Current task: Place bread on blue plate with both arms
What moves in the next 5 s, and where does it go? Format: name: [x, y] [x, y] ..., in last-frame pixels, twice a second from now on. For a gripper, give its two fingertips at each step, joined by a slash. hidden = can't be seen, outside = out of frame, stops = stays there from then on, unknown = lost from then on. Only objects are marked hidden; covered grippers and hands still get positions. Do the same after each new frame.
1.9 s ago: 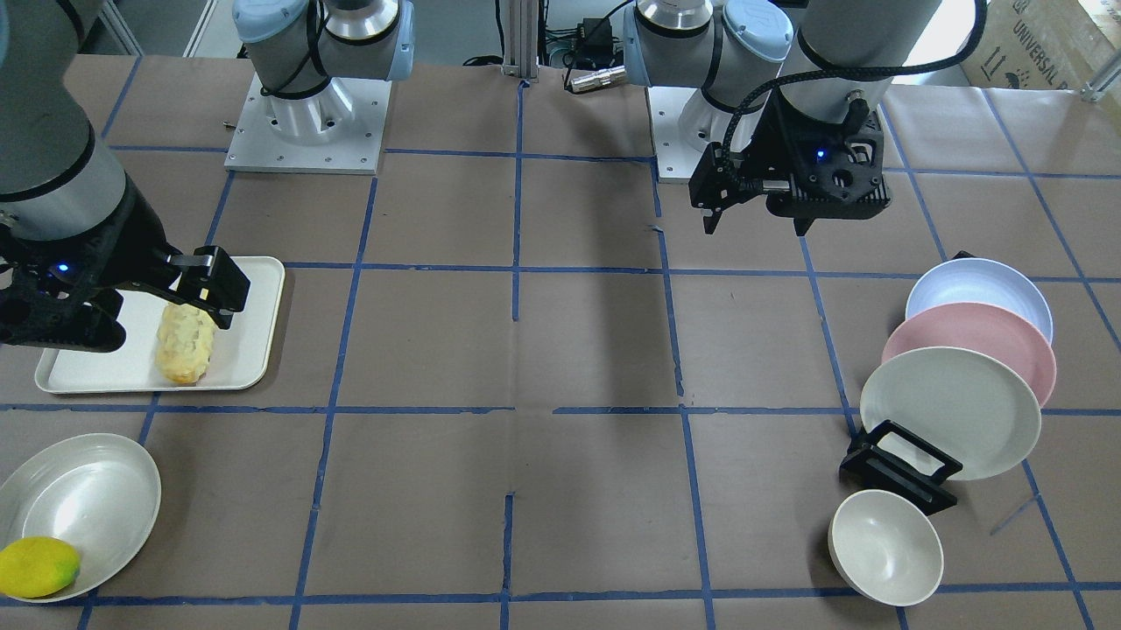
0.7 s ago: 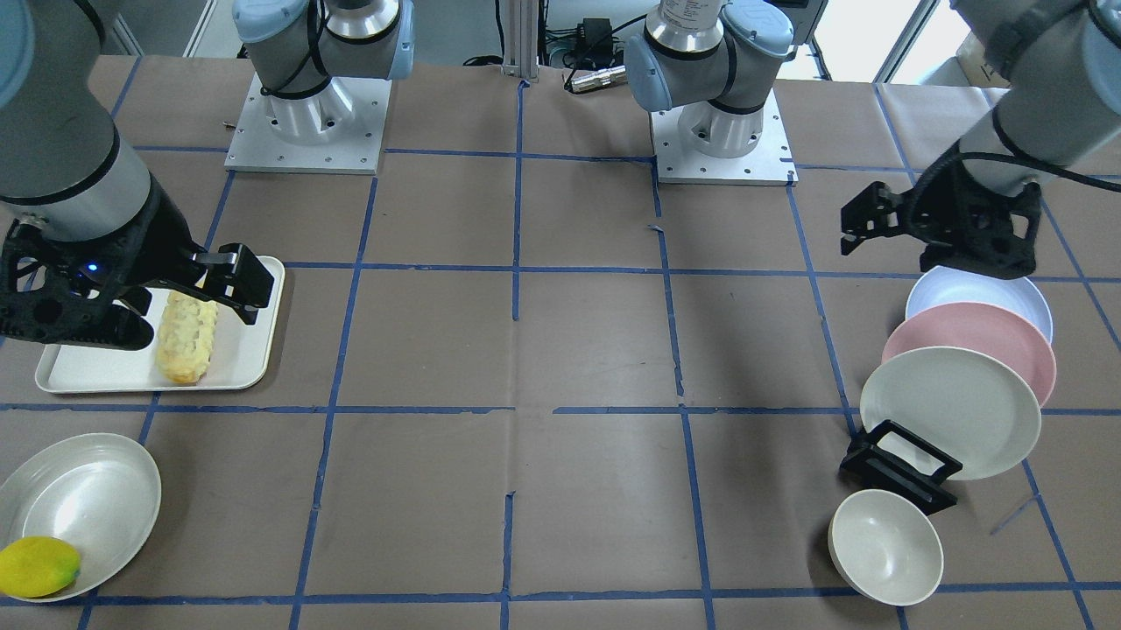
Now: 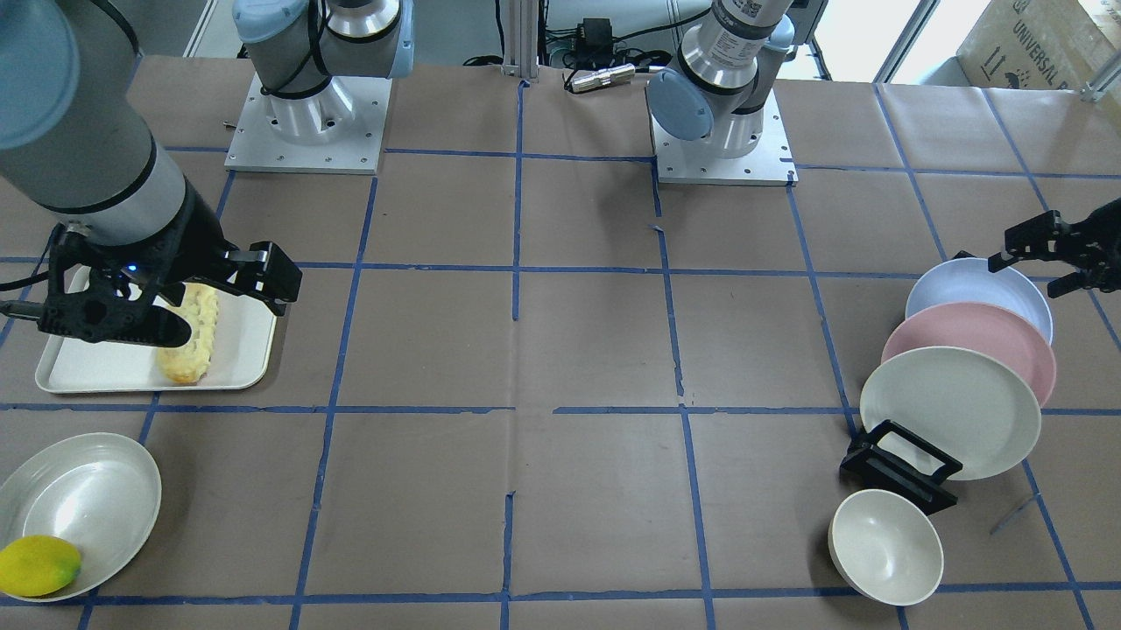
blue plate: [979, 319] [979, 319] [979, 319] [977, 317] [975, 315] [973, 311] [983, 273] [994, 236] [948, 232] [863, 252] [752, 289]
robot's left gripper: [1045, 291]/[989, 268] [1060, 304]/[1014, 277] [1068, 334]/[1026, 308] [1058, 347]/[1019, 324] [1044, 346]/[1015, 331] [1030, 339]/[1027, 337] [1044, 324]/[1041, 323] [1060, 273]/[1058, 272] [1052, 240]/[1049, 238] [965, 281]/[961, 278] [789, 320]/[785, 318]
robot's right gripper: [277, 308]/[183, 298] [295, 290]/[207, 277] stops

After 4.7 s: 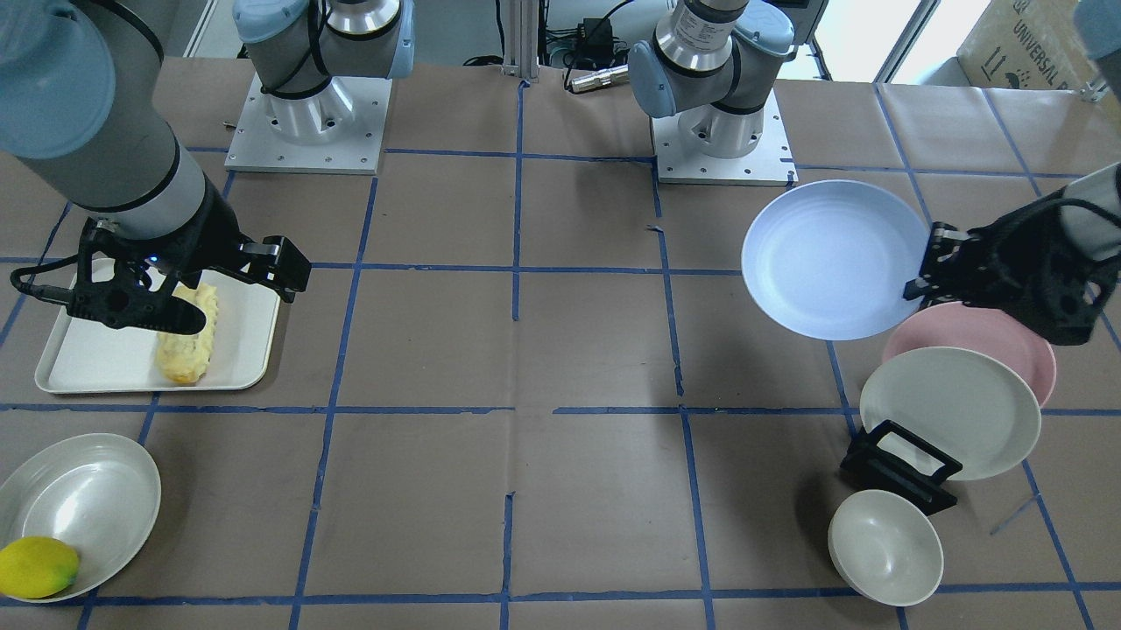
blue plate: [835, 259] [712, 303] [588, 347] [530, 373] [529, 384] [527, 394] stops
long yellow bread: [187, 334] [187, 334] [187, 334] [187, 334] [187, 334] [187, 334] [184, 322] [190, 314] [234, 327] [336, 368] [454, 400]
robot's left gripper: [909, 295]/[904, 292] [738, 347]/[734, 345] [624, 377]/[620, 375] [585, 398]/[576, 395] [649, 374]/[595, 362] [722, 286]/[641, 272] [758, 232]/[669, 220] [798, 219]/[707, 205] [806, 211]/[715, 199] [806, 215]/[715, 203] [812, 207]/[719, 196]
robot's right gripper: [289, 294]/[201, 280] [290, 294]/[203, 281] [275, 307]/[191, 297] [195, 333]/[118, 330] [198, 354]/[126, 360] [219, 348]/[153, 356] [219, 342]/[166, 347] [185, 323]/[175, 322] [226, 344]/[217, 343] [342, 399]/[333, 397] [447, 417]/[439, 415]

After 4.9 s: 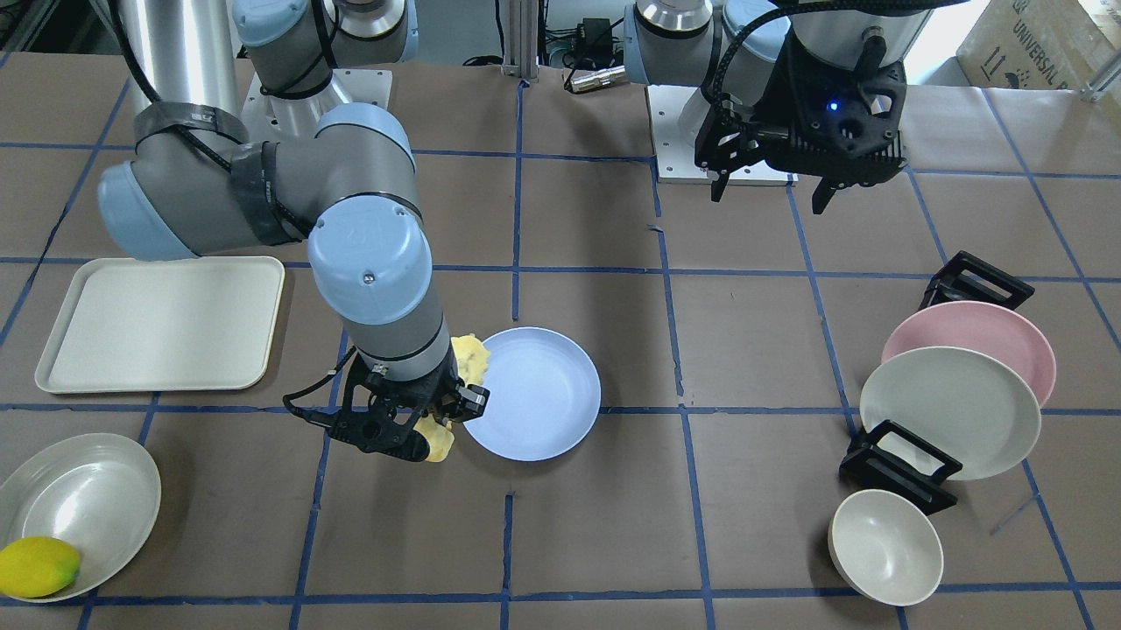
long yellow bread: [450, 399] [476, 409] [501, 419] [513, 428] [511, 435] [510, 443] stops
robot's left gripper: [811, 209]/[719, 198] [817, 217]/[725, 206] [819, 227]/[729, 217] [815, 228]/[726, 217] [815, 231]/[726, 220] [813, 233]/[724, 222] [804, 239]/[716, 228] [793, 241]/[708, 230] [795, 239]/[710, 234] [796, 226]/[710, 223] [796, 228]/[711, 225]
robot's right gripper: [439, 419]/[431, 417] [480, 413]/[473, 410] [506, 428]/[497, 424] [515, 453]/[477, 436] [470, 469]/[401, 448] [311, 413]/[227, 406] [250, 345]/[163, 344] [252, 313]/[170, 310] [266, 315]/[183, 312] stops

